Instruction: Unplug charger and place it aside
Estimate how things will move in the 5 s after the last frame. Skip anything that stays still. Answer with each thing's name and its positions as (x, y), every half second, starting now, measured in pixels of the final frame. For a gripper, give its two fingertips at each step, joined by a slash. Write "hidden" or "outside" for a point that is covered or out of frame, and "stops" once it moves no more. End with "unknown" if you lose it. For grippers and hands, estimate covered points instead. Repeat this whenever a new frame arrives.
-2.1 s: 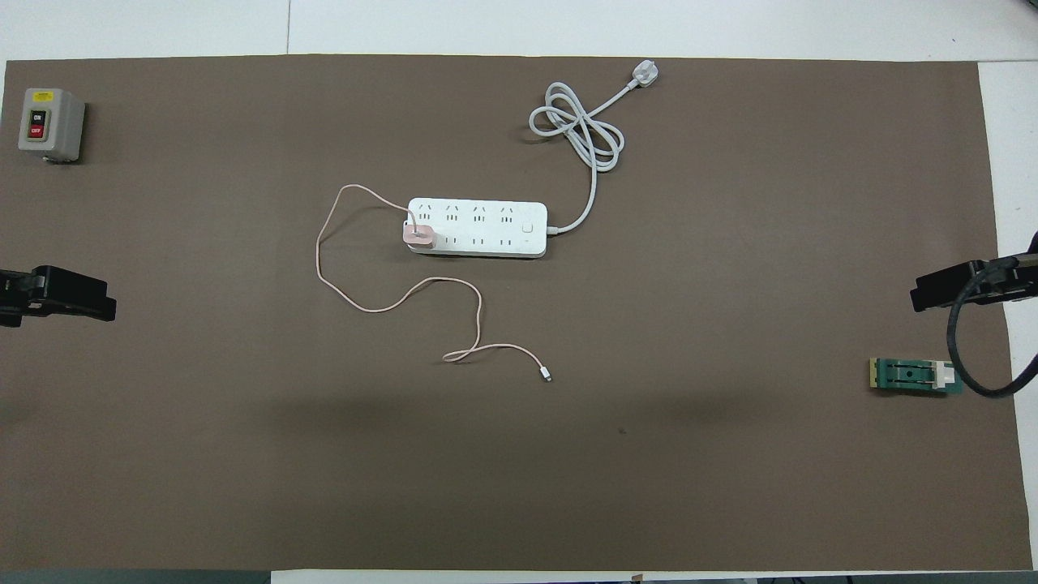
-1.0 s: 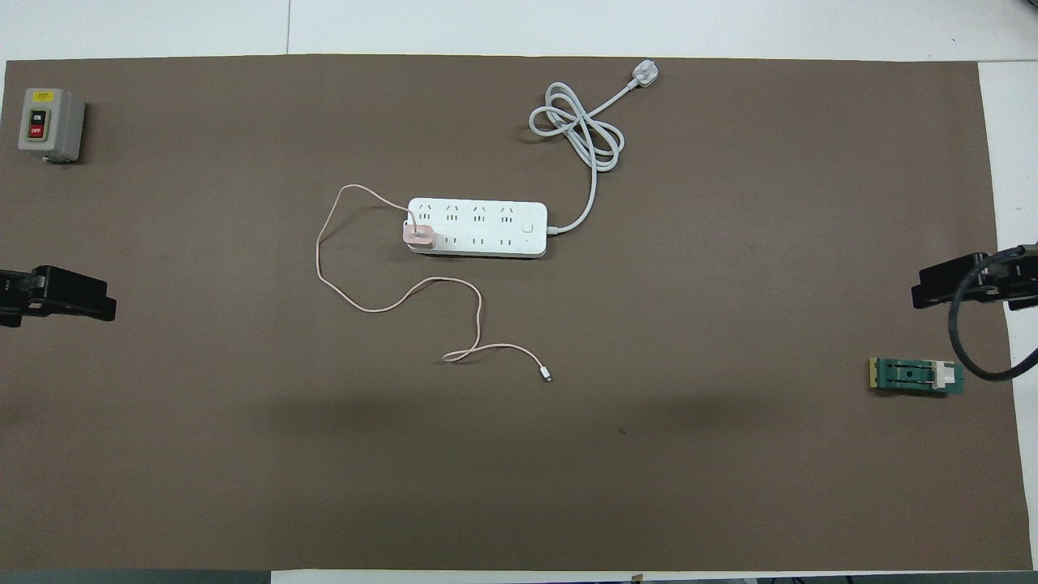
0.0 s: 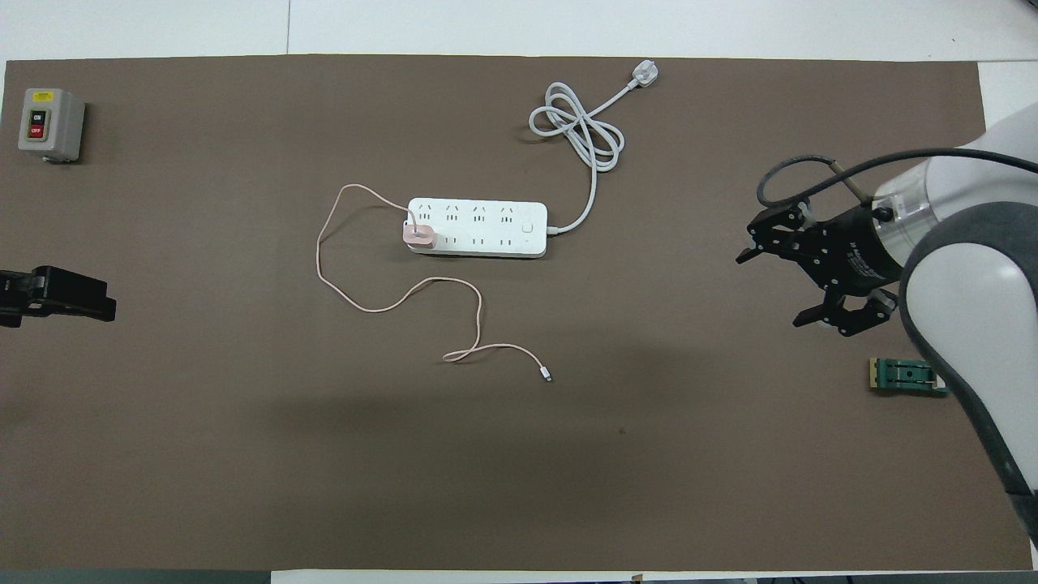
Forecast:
robot's left gripper: (105, 309)/(16, 318) (177, 261)/(107, 320) (267, 217)/(235, 292) (339, 190)/(324, 258) (394, 164)/(390, 226) (401, 170)/(399, 230) (415, 200)/(413, 258) (421, 203)/(419, 261) (419, 211)/(416, 267) (417, 213)/(414, 265) (424, 226)/(423, 251)
robot's right gripper: (758, 310)/(714, 248) (649, 287)/(636, 221) (597, 263)/(594, 201) (562, 257)/(559, 195) (533, 240)/(534, 182) (519, 256)/(517, 201) (509, 266)/(505, 211) (511, 260)/(506, 205) stops

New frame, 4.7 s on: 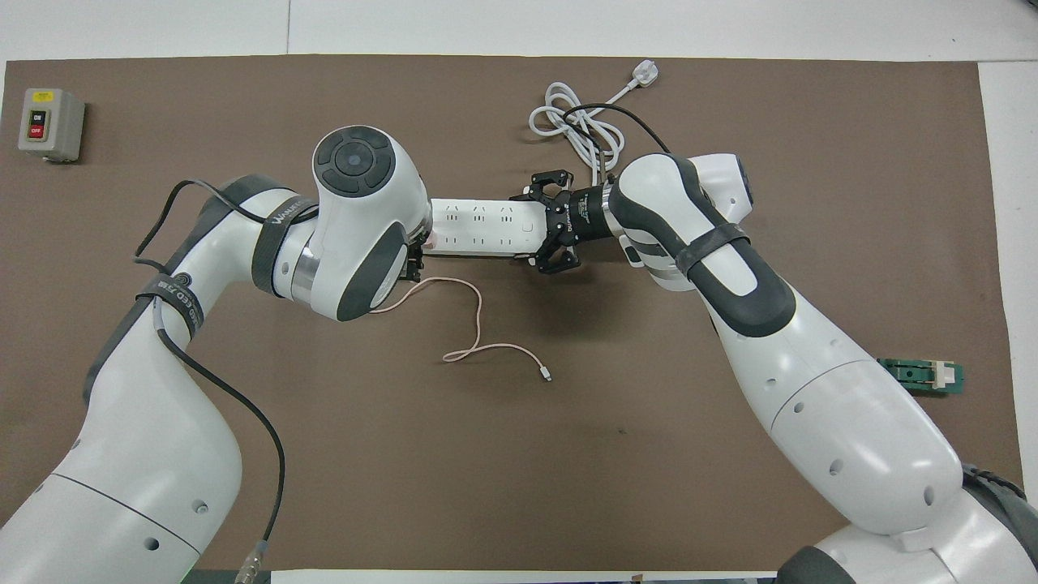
pink charger with cable: hidden hidden hidden hidden hidden (344, 224) (247, 211) (198, 228) (215, 292) (222, 315) (211, 331)
robot's left gripper: (418, 215)/(415, 262) (425, 226)/(424, 245) (425, 226)/(424, 245) (425, 225)/(423, 244) (401, 219)/(394, 239) (356, 220)/(340, 235) (260, 229)/(237, 234) (180, 270)/(160, 268) (221, 304)/(204, 304) (233, 330)/(217, 330) (192, 327)/(144, 332)
robot's right gripper: (515, 255)/(511, 204) (515, 255)/(511, 204) (515, 255)/(511, 204) (515, 255)/(511, 204) (515, 255)/(511, 204) (511, 255)/(506, 201) (513, 236)/(512, 177) (557, 237)/(548, 175) (635, 253)/(606, 187) (759, 259)/(699, 216) (900, 229)/(820, 235)

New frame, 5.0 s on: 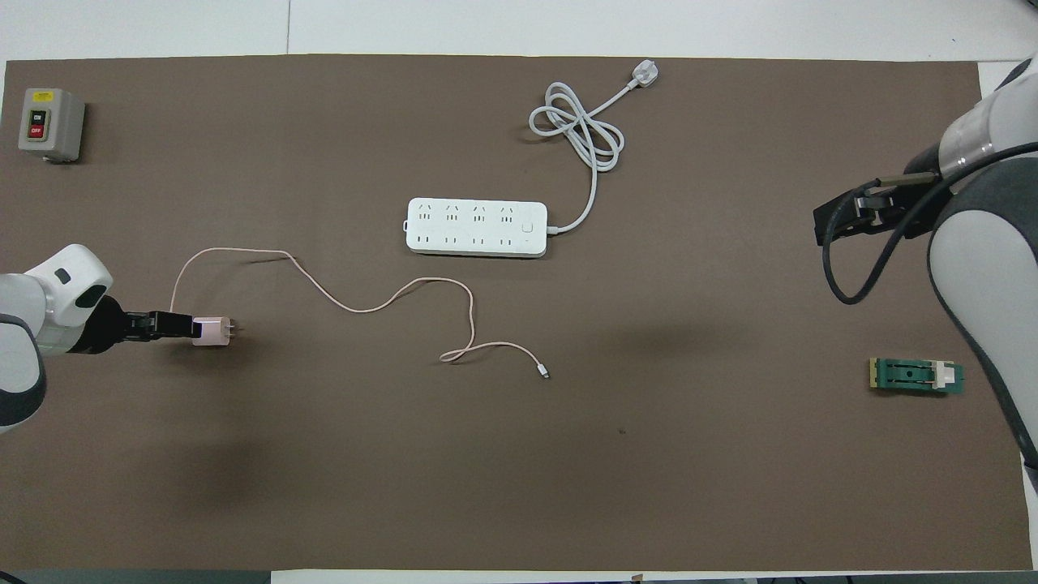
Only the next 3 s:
robot's left gripper: (195, 328)/(150, 332) (125, 292)/(68, 299) (75, 259)/(1, 270) (120, 247)/(37, 254) (150, 248)/(67, 250) (189, 258)/(103, 252) (187, 252)/(99, 258)
robot's right gripper: (895, 230)/(815, 233) (986, 266)/(894, 282) (1025, 286)/(931, 295) (1015, 284)/(924, 291) (1007, 277)/(918, 284) stops

